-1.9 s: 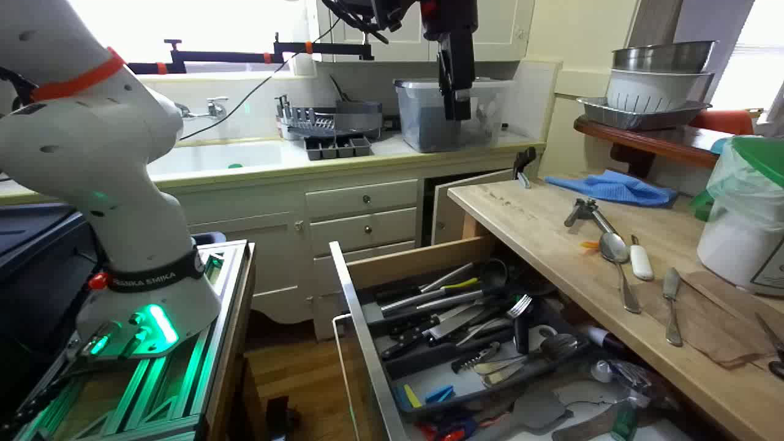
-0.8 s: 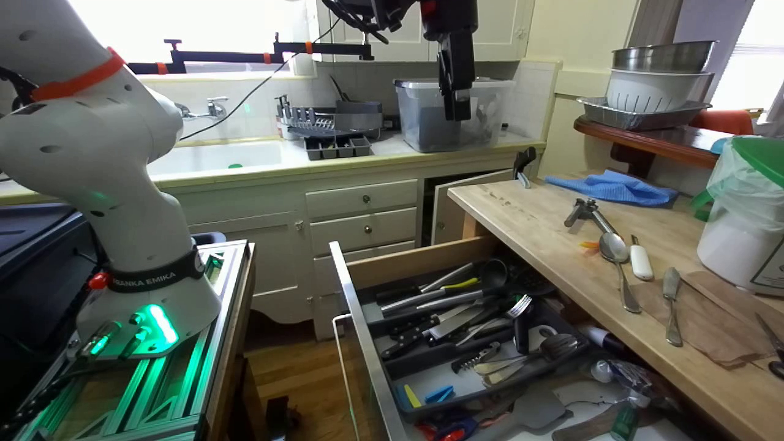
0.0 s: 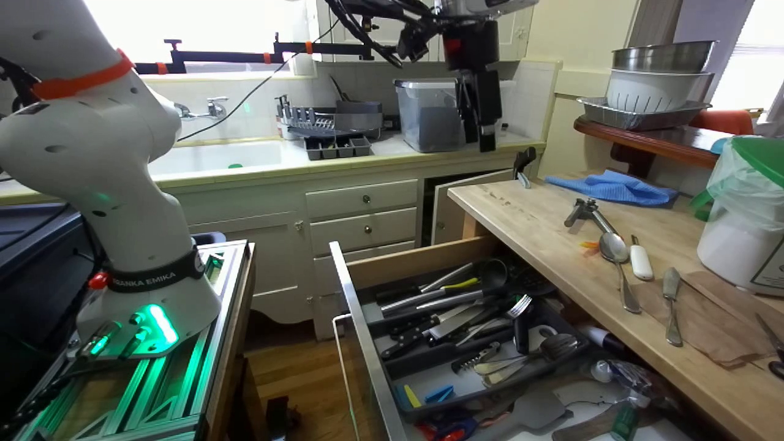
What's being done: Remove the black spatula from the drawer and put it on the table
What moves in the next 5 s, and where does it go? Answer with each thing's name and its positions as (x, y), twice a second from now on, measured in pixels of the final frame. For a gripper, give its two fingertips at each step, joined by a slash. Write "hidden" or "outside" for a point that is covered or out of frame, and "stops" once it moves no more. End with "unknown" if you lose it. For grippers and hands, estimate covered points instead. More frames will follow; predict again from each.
gripper: (489, 151)/(473, 144) (500, 213)/(477, 195) (500, 220)/(477, 201) (492, 244)/(473, 219) (479, 280)/(463, 251) (476, 295)/(462, 264) (473, 291)/(459, 261) (471, 305)/(458, 274) (473, 306)/(466, 288) (472, 302)/(467, 291) (471, 300)/(467, 293)

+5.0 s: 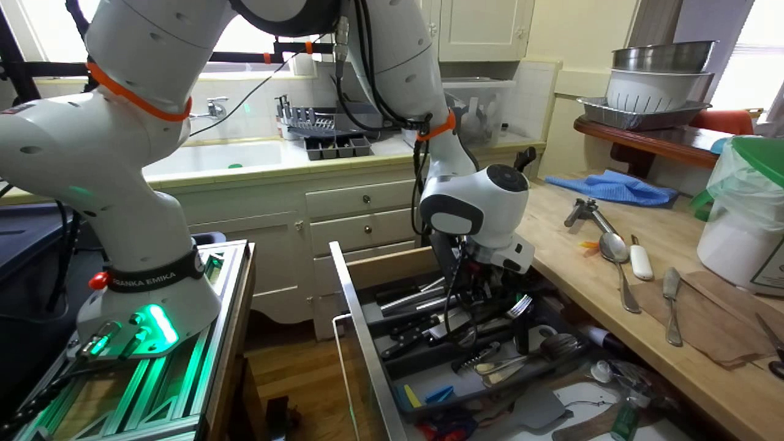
black slotted spatula with silver handle: (489, 293) (481, 289) (477, 287) (480, 286) (483, 282) (486, 290) (499, 301) (507, 281) (506, 236) (494, 197) (493, 186)
gripper: (471, 300)/(467, 293) (459, 301)/(455, 293) (456, 294)/(455, 285) (454, 284)/(456, 275) (450, 269)/(454, 260) (447, 269)/(453, 261) (454, 279)/(461, 272) (461, 271)/(465, 263) (460, 248)/(461, 239) (452, 205)/(449, 197) (451, 206)/(448, 197)

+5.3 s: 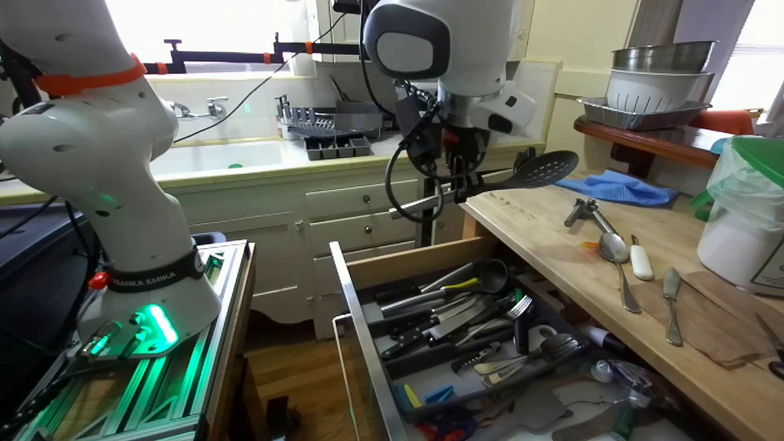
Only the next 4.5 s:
black slotted spatula with silver handle: (496, 184) (523, 162) (536, 169) (544, 190) (547, 197) (547, 203) (545, 207) stops
gripper: (459, 202)/(455, 195) (504, 179)/(495, 174) (532, 185)/(522, 181) (547, 206)/(537, 203) (552, 208)/(542, 206) (557, 211)/(547, 211) (553, 215)/(544, 215) (551, 215)/(542, 215) (551, 217)/(540, 217) (578, 178)/(542, 180)

